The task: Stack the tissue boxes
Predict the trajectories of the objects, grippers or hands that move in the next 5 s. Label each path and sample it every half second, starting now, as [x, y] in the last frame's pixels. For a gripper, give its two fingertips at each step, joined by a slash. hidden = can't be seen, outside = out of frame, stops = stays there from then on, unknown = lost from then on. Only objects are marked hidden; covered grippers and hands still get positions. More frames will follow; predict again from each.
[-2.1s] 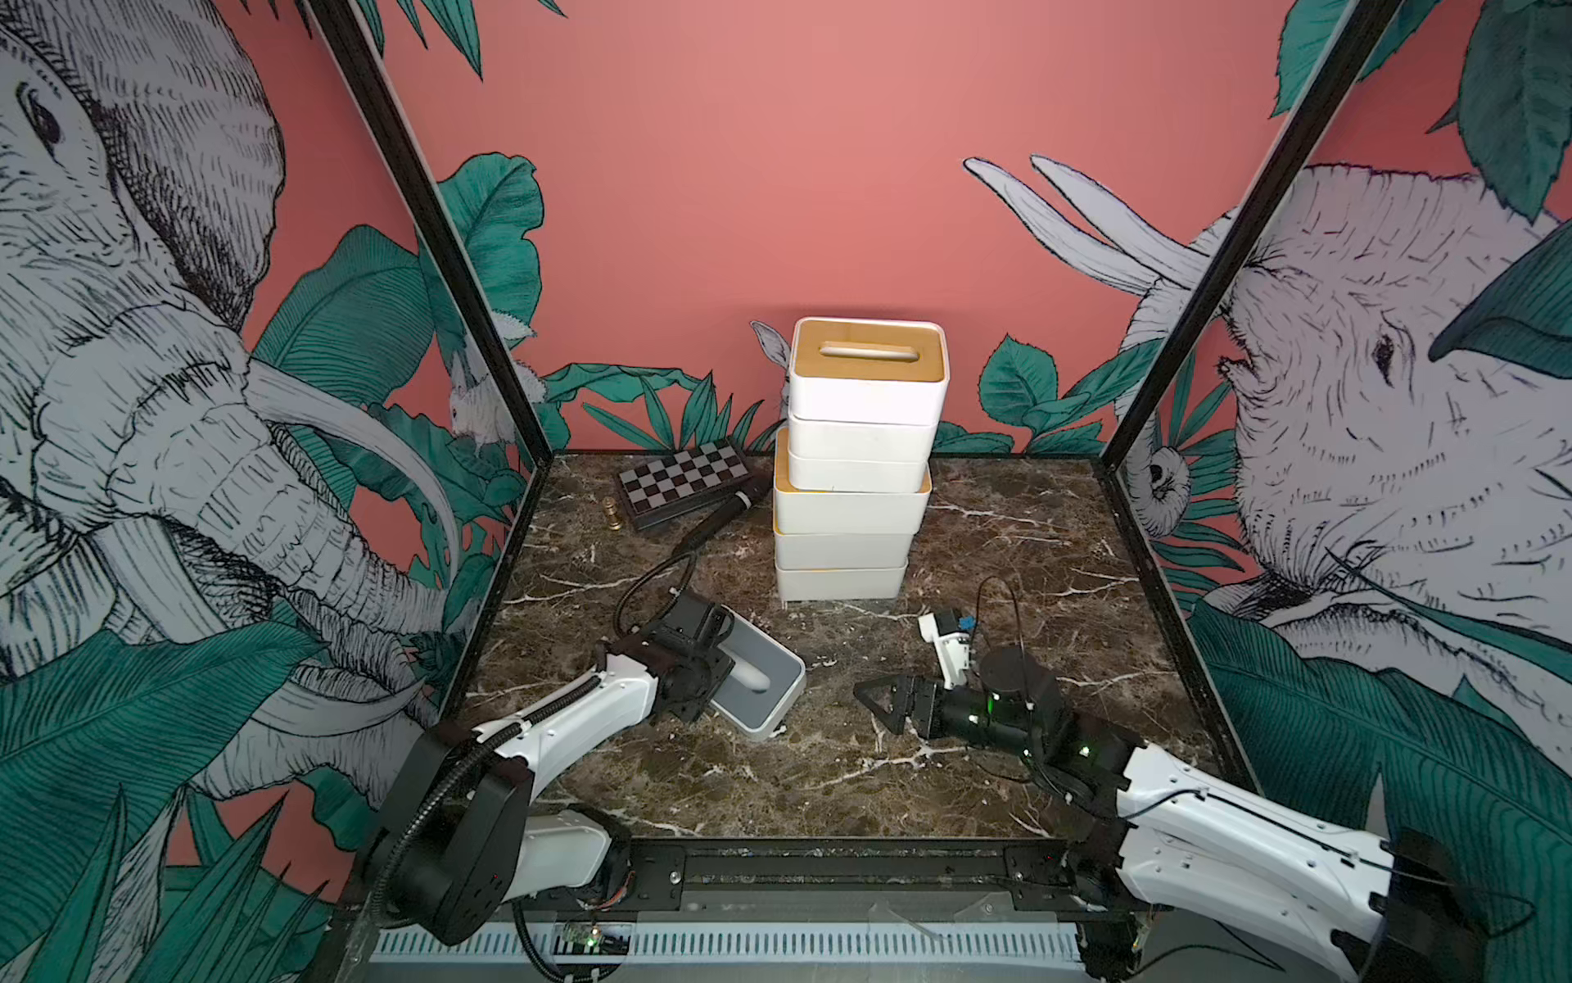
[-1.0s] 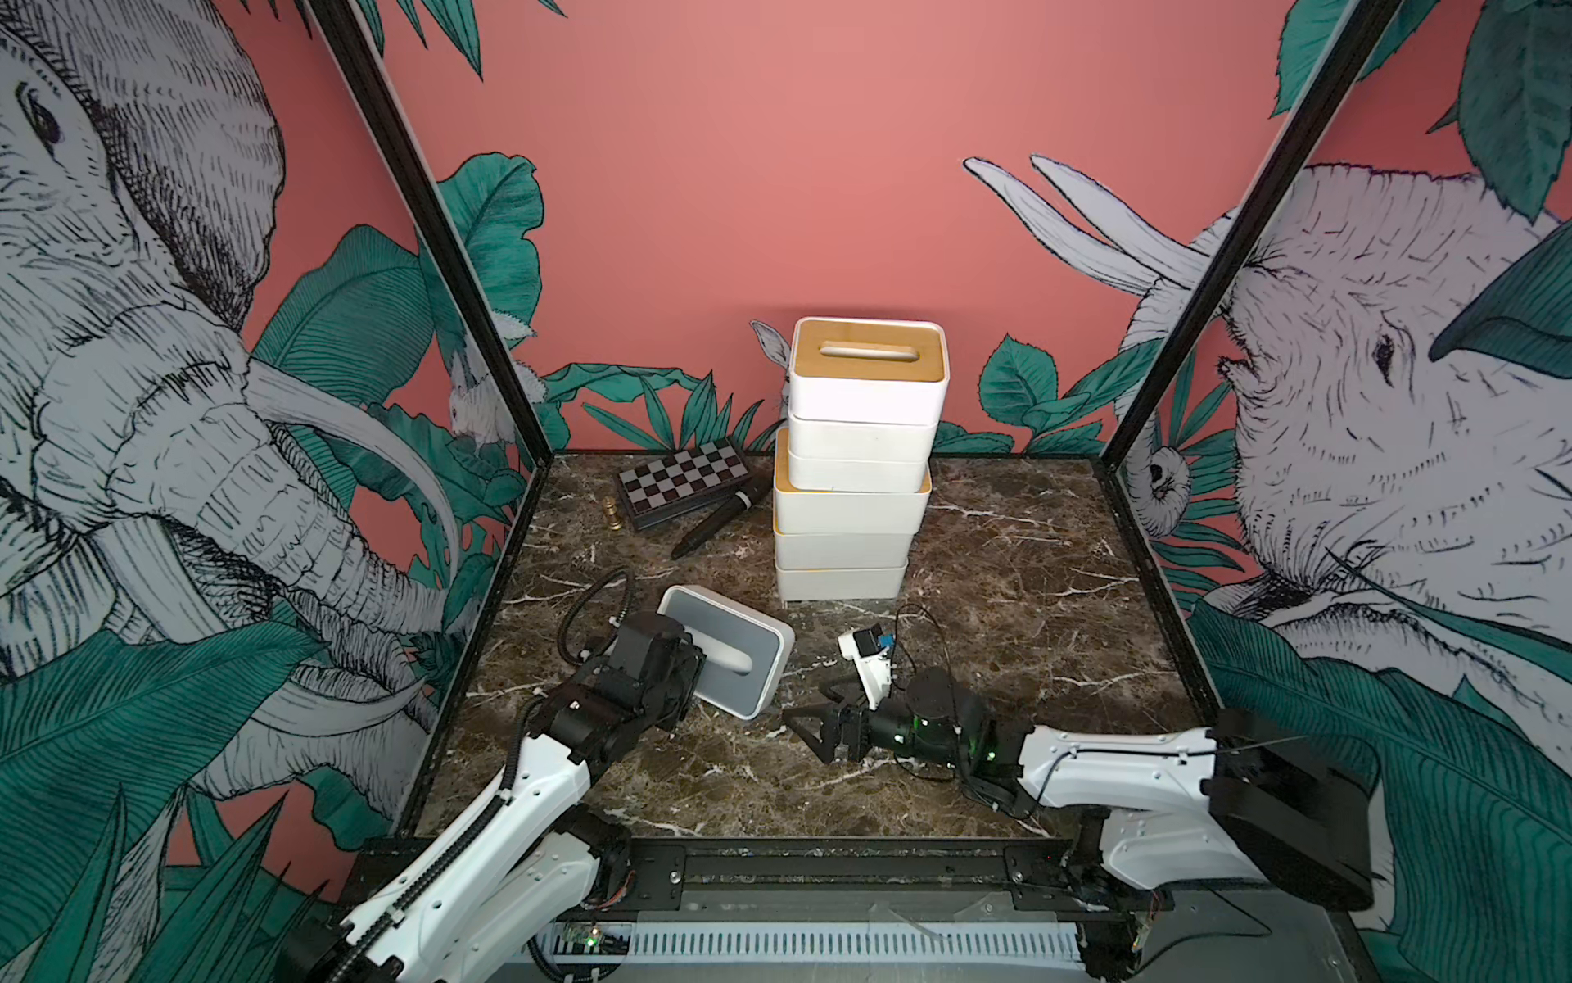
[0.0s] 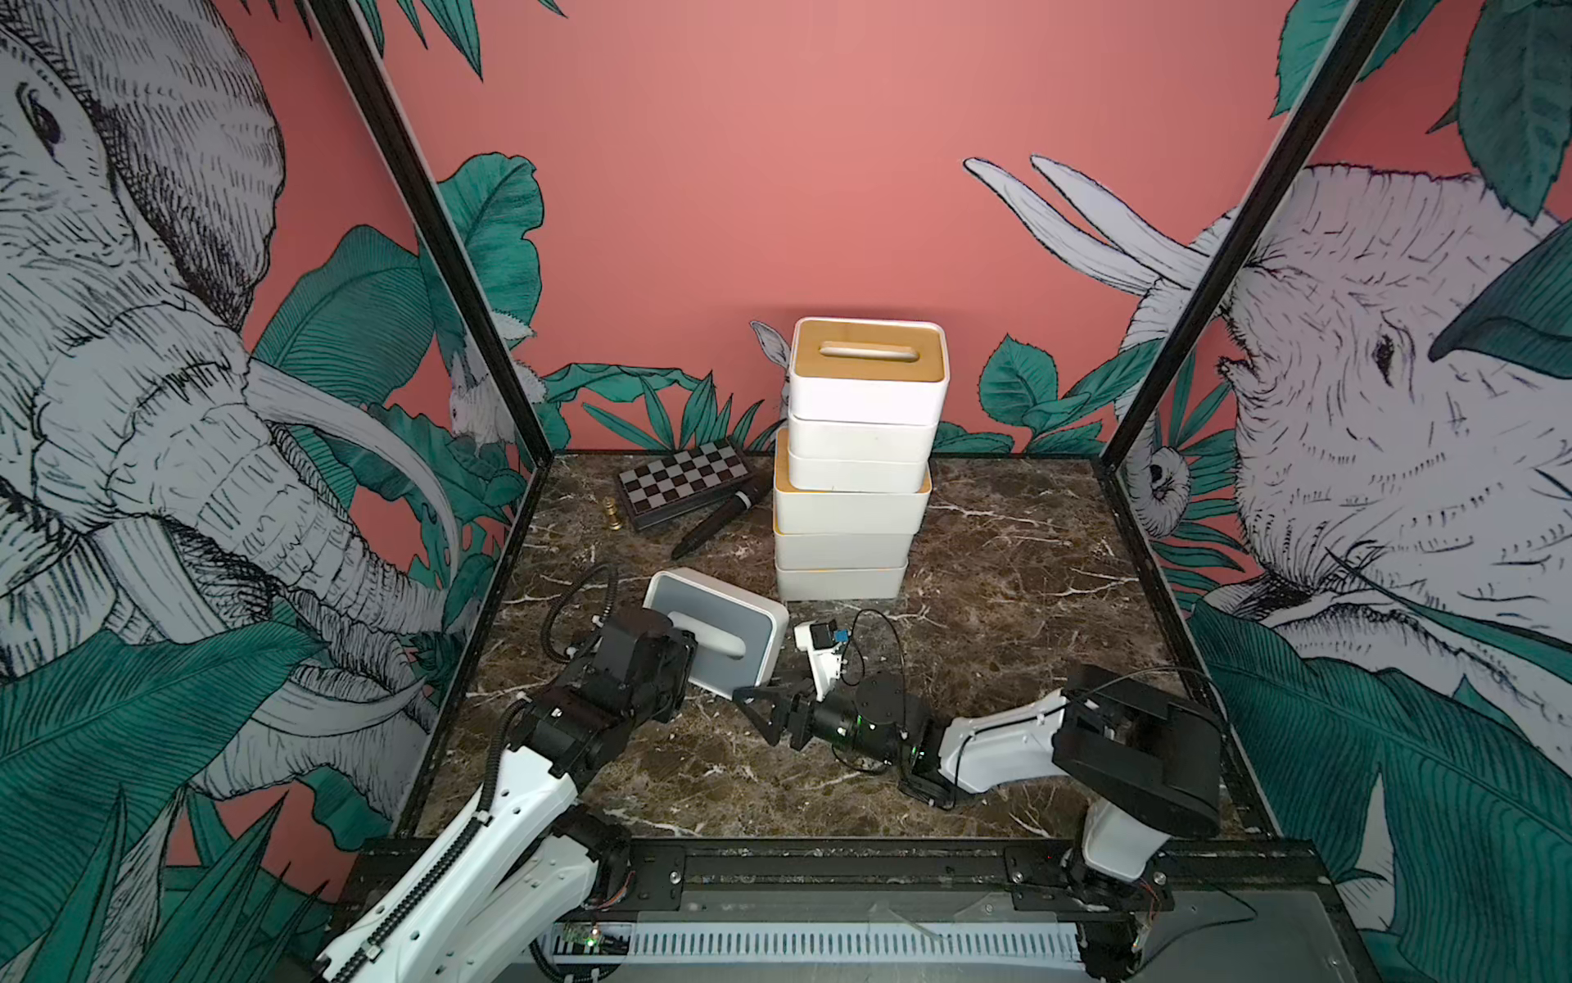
white tissue box with grey lid: [712, 634] [712, 634] [717, 636] [723, 639] [728, 641] [767, 592] [811, 515] [850, 391] [873, 321] [886, 304] [887, 302]
robot's left gripper: [681, 665]/[690, 635] [681, 665]/[689, 634] [682, 668]/[691, 629] [674, 679]/[693, 618] [667, 647]/[703, 600] [642, 625]/[701, 610] [627, 620]/[686, 623] [664, 601]/[713, 613] [680, 571]/[726, 589] [683, 540]/[729, 560] [670, 535]/[721, 549]
robot's right gripper: [733, 698]/[758, 679] [738, 691]/[758, 678] [740, 693]/[760, 681] [744, 690]/[766, 679] [755, 690]/[779, 676] [787, 660]/[813, 645] [855, 584]/[880, 571] [920, 455]/[938, 454] [942, 344]/[949, 370] [946, 328]/[949, 363] [940, 331]/[942, 367]

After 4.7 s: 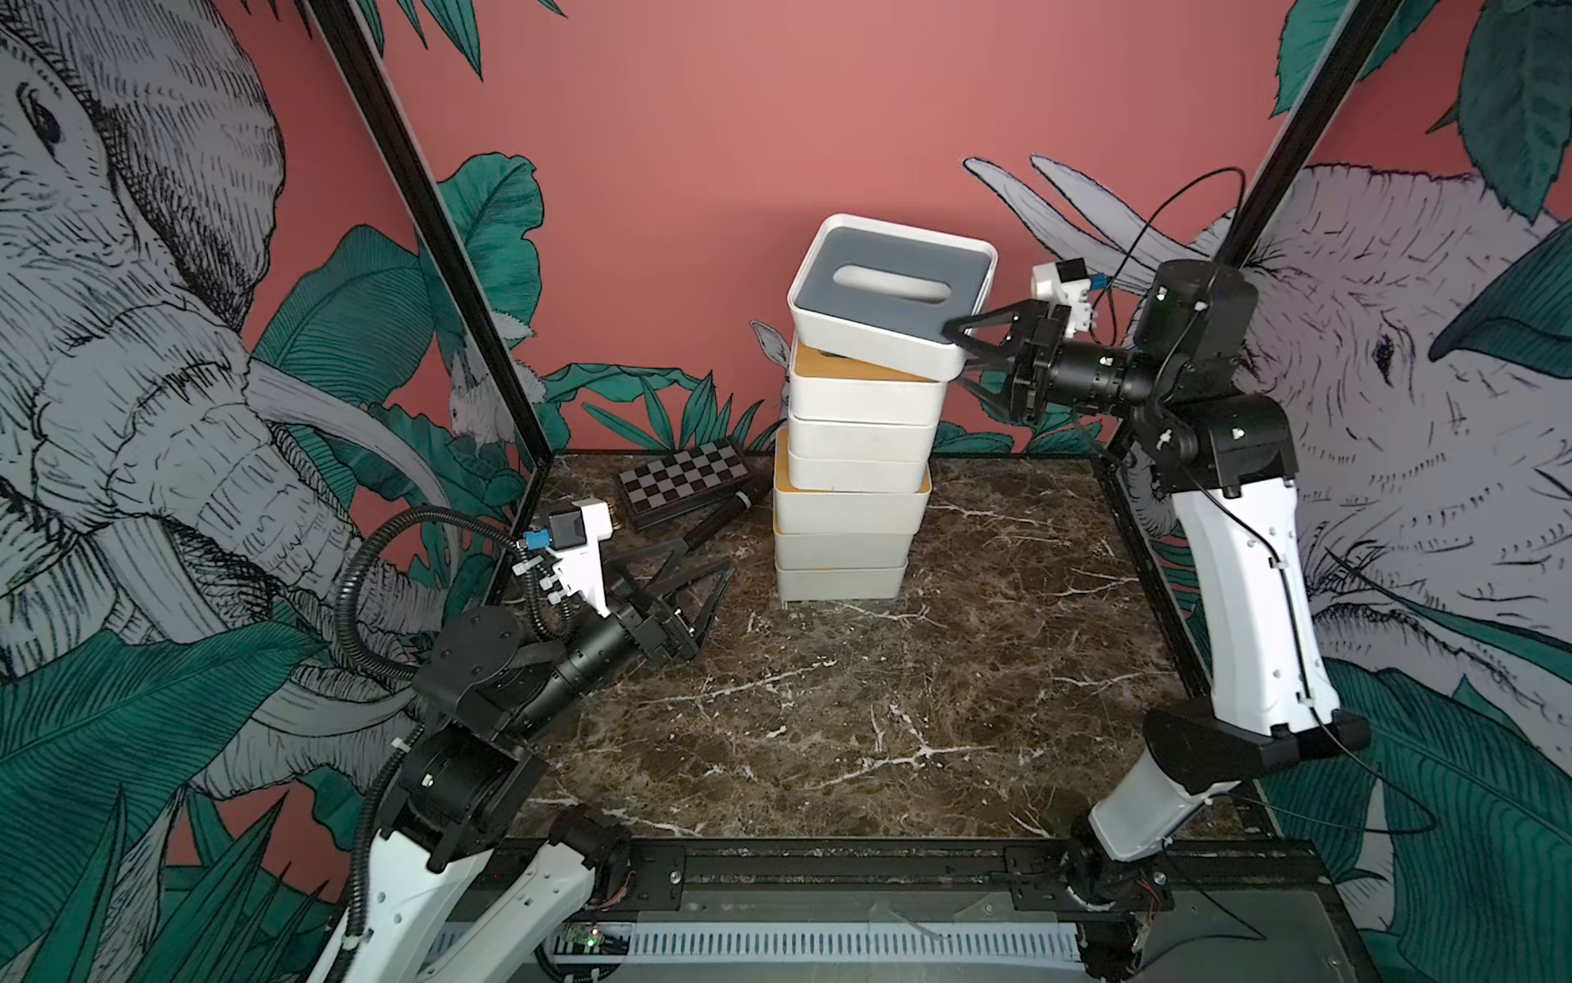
white tissue box with grey lid: [892, 297] [884, 305] [884, 317] [886, 321] [887, 324] [899, 329] [899, 329] [899, 329] [894, 329] stops
robot's left gripper: [686, 539]/[733, 559] [669, 538]/[720, 549] [660, 543]/[712, 550] [659, 550]/[712, 551] [660, 553]/[712, 552] [661, 549]/[714, 546] [665, 528]/[720, 526] [717, 397]/[778, 400] [776, 332]/[832, 330] [802, 306]/[851, 300] [803, 311]/[850, 303]
robot's right gripper: [946, 329]/[948, 365] [939, 331]/[941, 369] [938, 341]/[941, 378] [934, 342]/[938, 381] [937, 331]/[940, 379] [957, 320]/[960, 386] [964, 337]/[978, 398] [1006, 286]/[1022, 343] [965, 285]/[982, 342] [963, 269]/[975, 326] [949, 264]/[961, 322]

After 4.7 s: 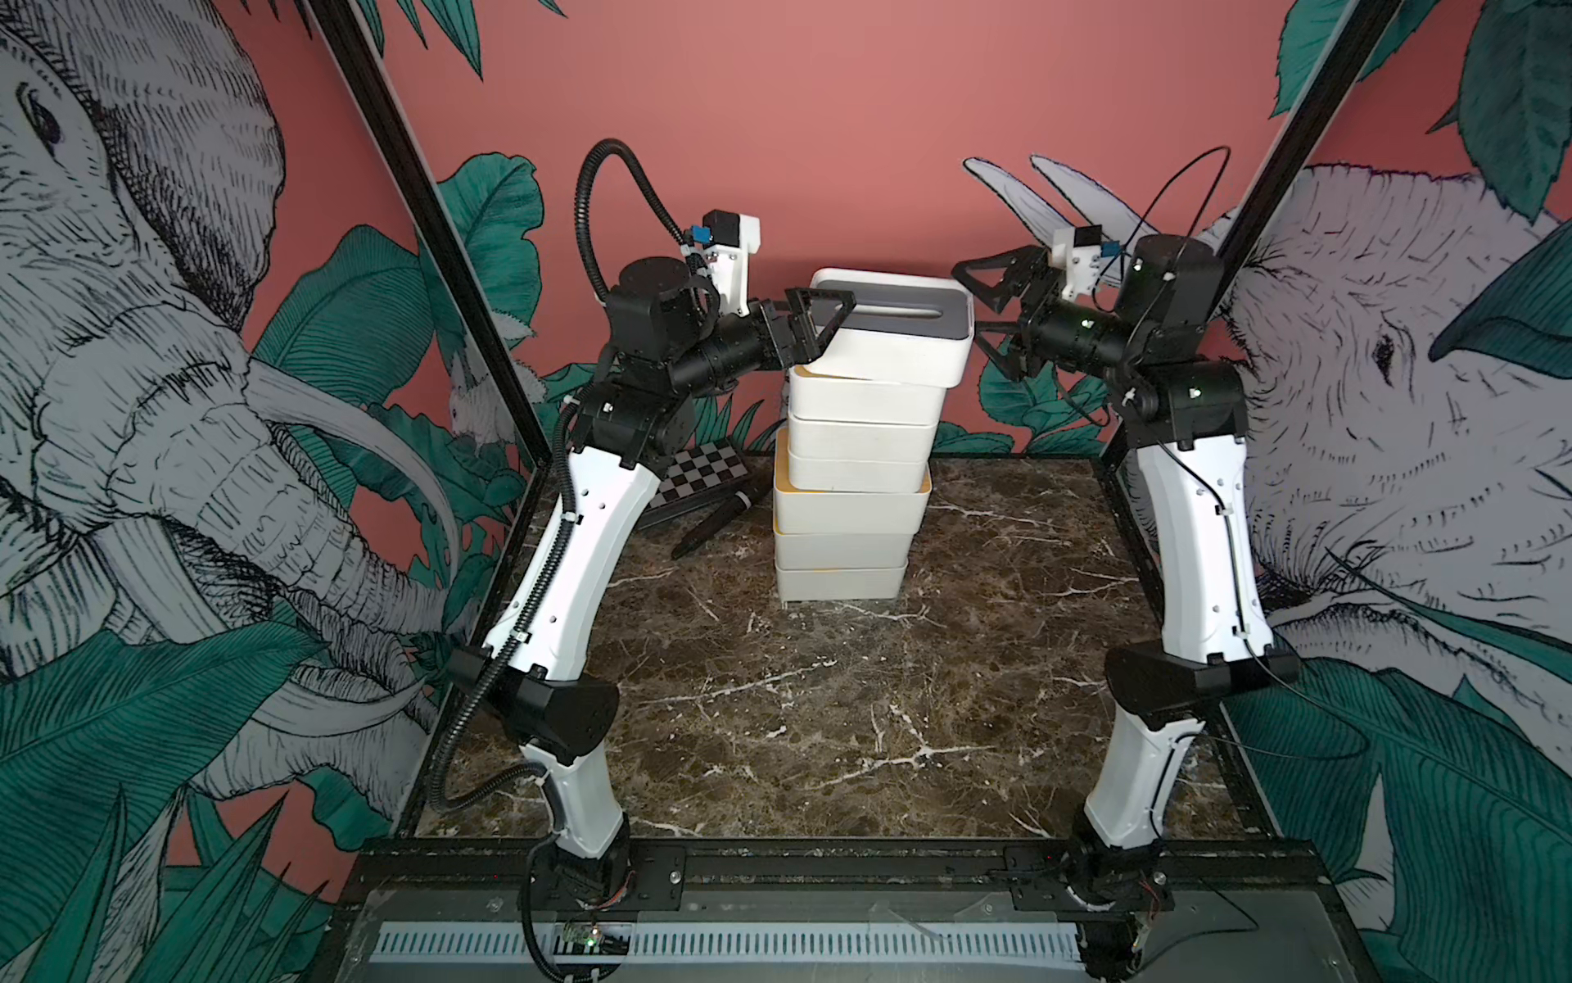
robot's left gripper: [805, 306]/[853, 300] [798, 308]/[845, 299] [795, 306]/[843, 295] [739, 341]/[789, 332] [794, 399]/[840, 397] [812, 379]/[858, 373] [811, 373]/[857, 368] [764, 378]/[818, 383] [717, 434]/[779, 453] [618, 568]/[694, 580] [544, 637]/[618, 620]
robot's right gripper: [955, 268]/[967, 325] [943, 266]/[955, 323] [943, 264]/[955, 321] [975, 295]/[994, 348] [942, 346]/[960, 388] [913, 331]/[936, 374] [913, 332]/[935, 374] [945, 349]/[971, 385] [989, 407]/[1028, 431] [1041, 539]/[1115, 545] [1035, 583]/[1103, 596]

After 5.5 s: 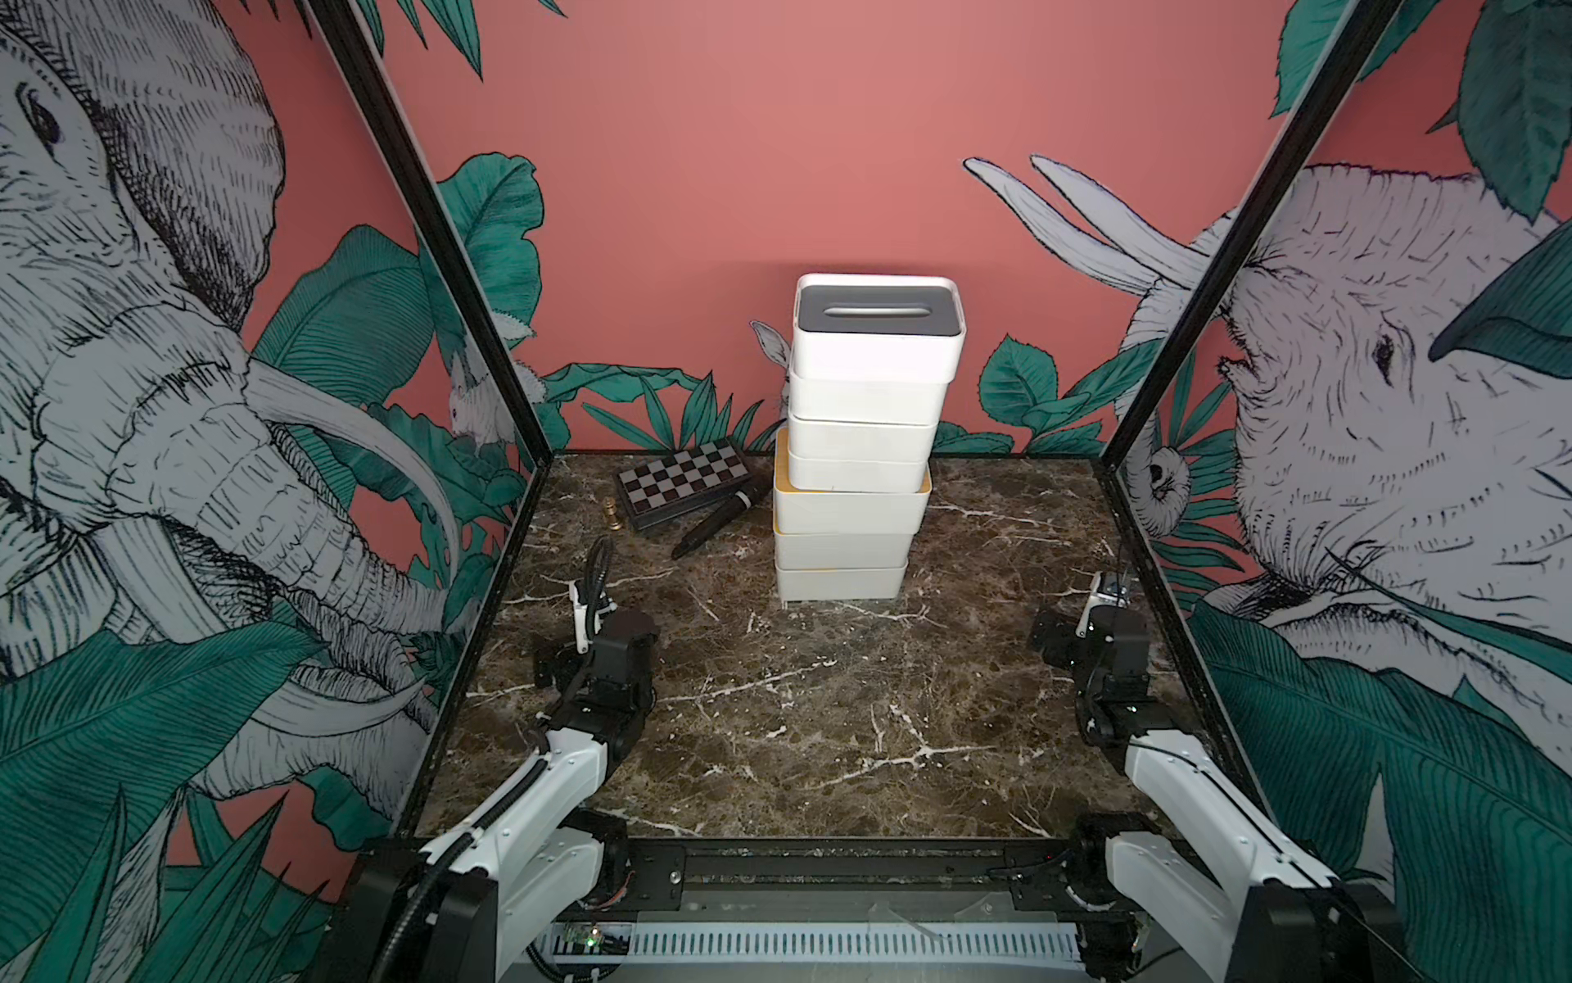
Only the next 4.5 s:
robot's left gripper: [535, 637]/[601, 617] [571, 604]/[635, 596] [596, 587]/[658, 586] stops
robot's right gripper: [1045, 609]/[1110, 628] [1048, 606]/[1112, 624] [1026, 595]/[1088, 604] [1019, 584]/[1081, 590] stops

